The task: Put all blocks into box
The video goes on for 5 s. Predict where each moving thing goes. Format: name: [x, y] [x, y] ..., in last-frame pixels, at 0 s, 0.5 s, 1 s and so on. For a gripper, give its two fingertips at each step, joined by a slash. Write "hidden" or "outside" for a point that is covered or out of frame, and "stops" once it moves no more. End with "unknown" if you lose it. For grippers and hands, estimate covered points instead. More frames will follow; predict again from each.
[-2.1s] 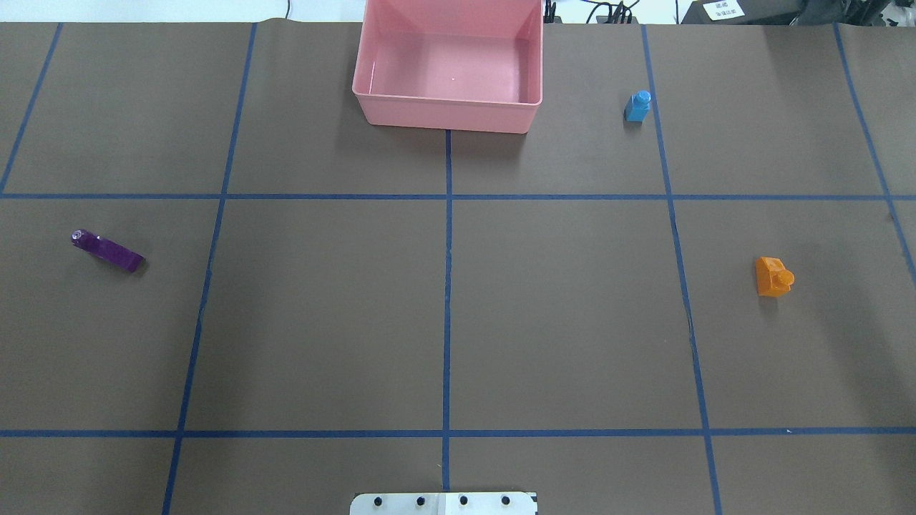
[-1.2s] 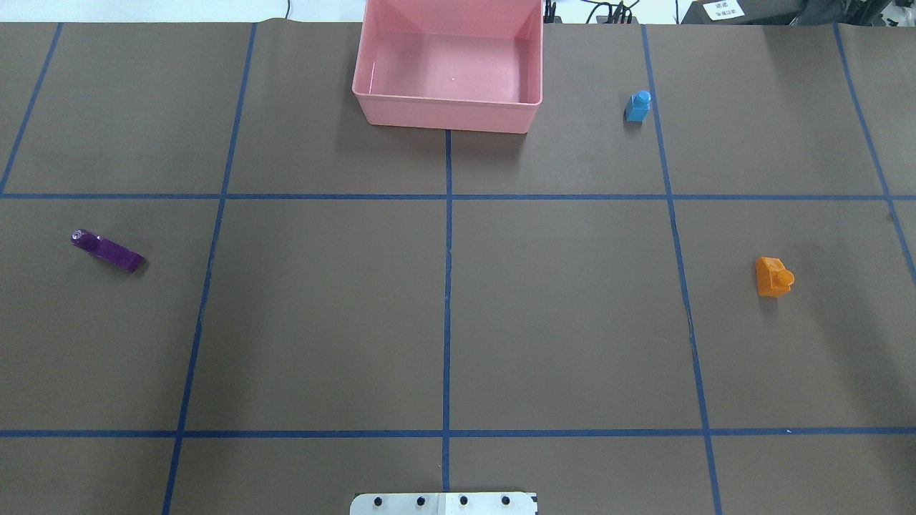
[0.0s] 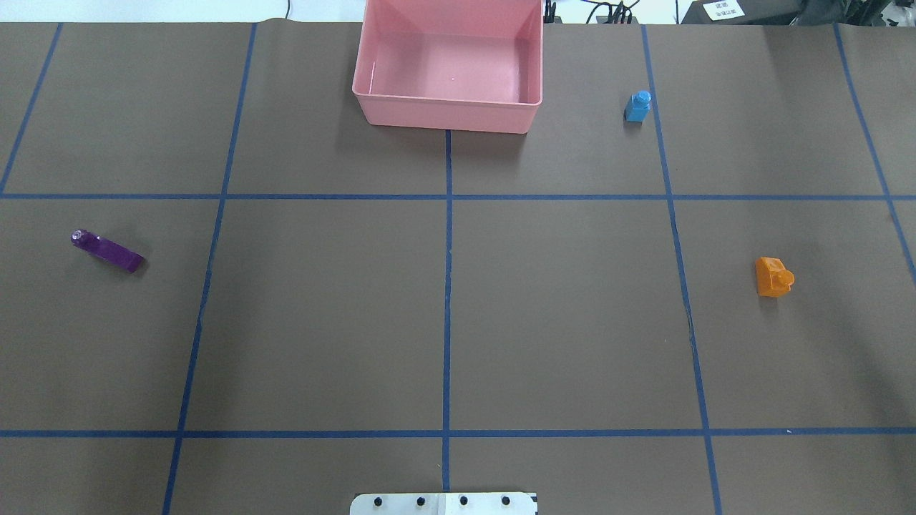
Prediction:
orange block: [774, 276] [774, 276] [774, 276] [774, 276] [772, 276] [743, 248] [659, 154] [571, 79] [520, 35] hidden hidden
robot's right gripper: outside [850, 242]/[903, 236] [788, 263]/[843, 261] [759, 282]/[812, 278] [751, 281]/[780, 278] [742, 263]/[761, 261] [657, 164]/[676, 164] [543, 69]/[563, 71] [505, 26]/[525, 28] [509, 43]/[527, 44] [498, 46]/[534, 48]

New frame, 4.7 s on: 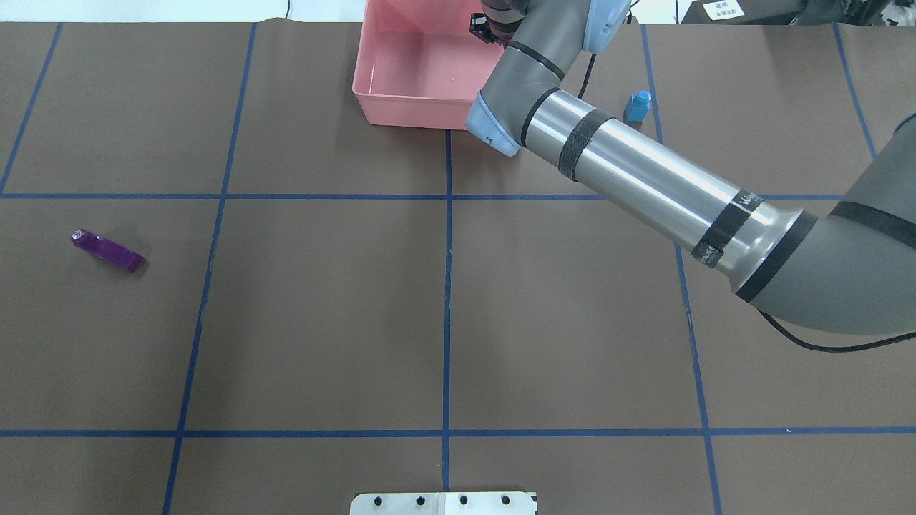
purple block: [109, 250] [109, 250] [109, 250] [109, 250] [109, 250] [109, 250] [109, 250] [109, 251] [109, 251] [111, 248] [129, 223]
robot's left gripper: outside outside outside outside outside outside/[9, 267] [62, 214]/[73, 257] [86, 226]/[94, 270] [92, 235]/[98, 269] [91, 239]/[97, 270] [90, 250]/[95, 266]
robot's right gripper: [508, 47]/[527, 48] [486, 40]/[536, 44] [516, 25]/[575, 25] [692, 62]/[757, 54] outside outside outside stops

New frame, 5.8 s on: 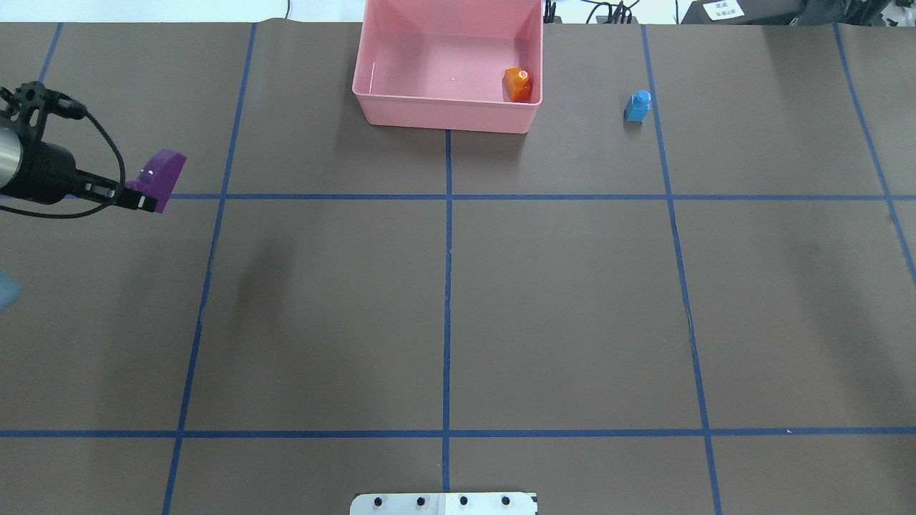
purple block: [157, 180] [254, 113] [371, 58] [403, 44] [406, 54] [406, 78] stops
robot's left gripper: [142, 201]/[156, 206] [247, 127]/[264, 123] [372, 78]/[391, 72] [396, 67]/[414, 62] [389, 62]/[423, 55] [352, 71]/[406, 68] [242, 101]/[299, 117] [171, 125]/[226, 147] stops
robot's right gripper: outside outside outside outside outside outside [894, 154]/outside [758, 131]/[809, 125] [655, 106]/[703, 106] [613, 96]/[657, 97] [614, 104]/[655, 105]

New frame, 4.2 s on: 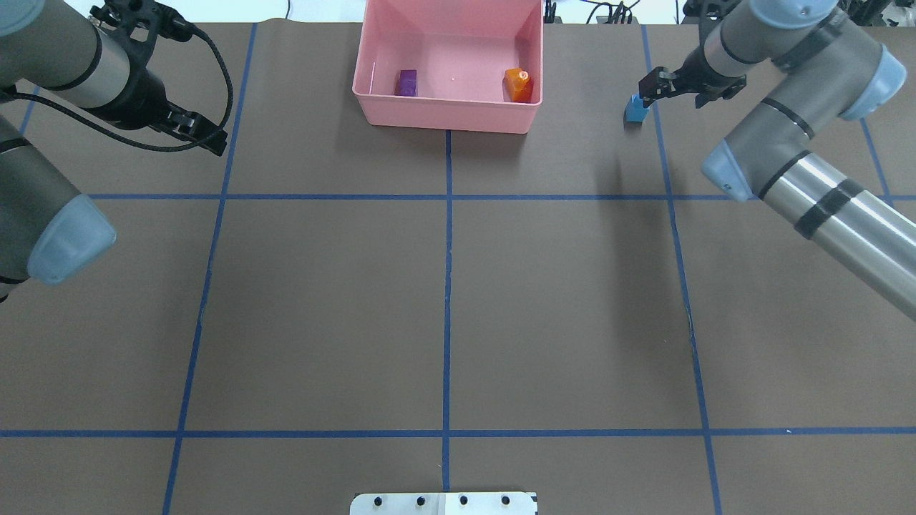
small blue block: [637, 106] [637, 106] [637, 106] [634, 103] [622, 74] [561, 51] [522, 40] hidden hidden hidden hidden
robot's left gripper: [166, 127]/[221, 149] [166, 127]/[221, 149] [166, 127]/[221, 149] [166, 128]/[221, 149] [160, 133]/[216, 154] [160, 133]/[215, 155] [159, 134]/[214, 155] [157, 136]/[212, 157] [107, 169]/[163, 192] [5, 220]/[67, 249] [38, 270]/[92, 302]
robot's right gripper: [631, 100]/[679, 101] [611, 97]/[654, 98] [615, 108]/[654, 108] [622, 107]/[639, 108] [596, 50]/[614, 54] [528, 20]/[547, 27] [508, 50]/[527, 56] [491, 48]/[541, 61] [539, 42]/[599, 51] [713, 84]/[778, 83] [886, 145]/outside

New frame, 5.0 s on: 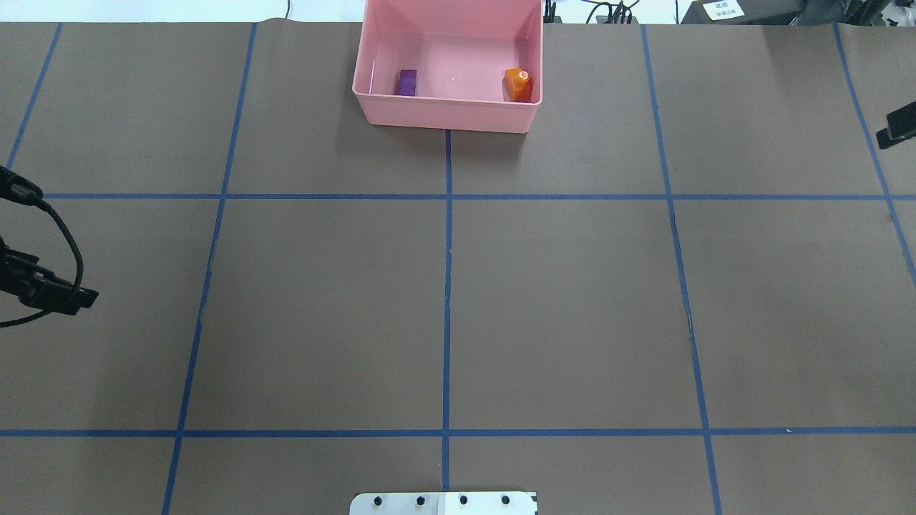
robot's left gripper: [37, 269]/[92, 301] [45, 380]/[86, 423] outside outside outside outside outside outside outside outside [238, 471]/[257, 478]
robot's right gripper: [884, 144]/outside outside outside stops

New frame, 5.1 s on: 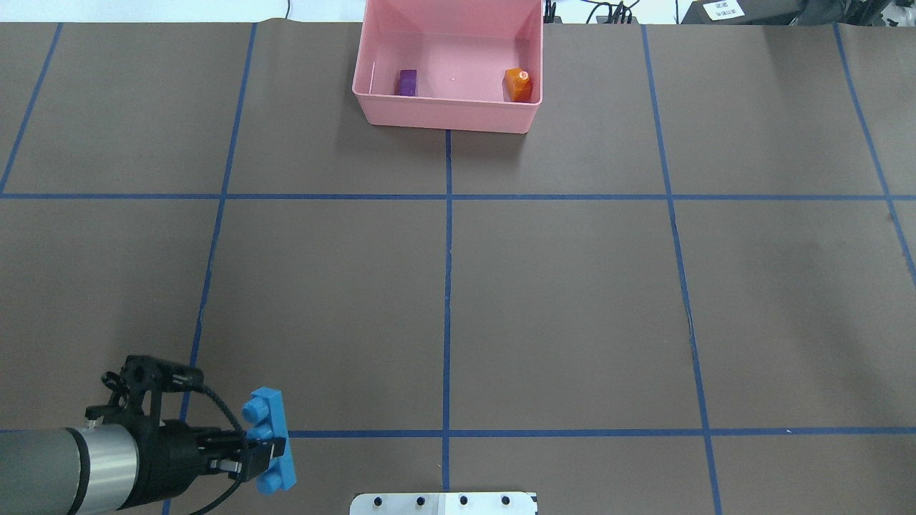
long blue block: [270, 441] [352, 335] [391, 251] [415, 196] [463, 97] [458, 20] [437, 17] [461, 52] [475, 72] stops
robot's left gripper: [261, 443]/[279, 449] [345, 334]/[363, 337] [383, 250]/[403, 252] [408, 193]/[429, 194] [455, 98]/[476, 97] [445, 16]/[466, 14] [423, 10]/[443, 10] [423, 36]/[468, 36] [426, 37]/[482, 41] [361, 56]/[417, 83] [231, 61]/[279, 100]

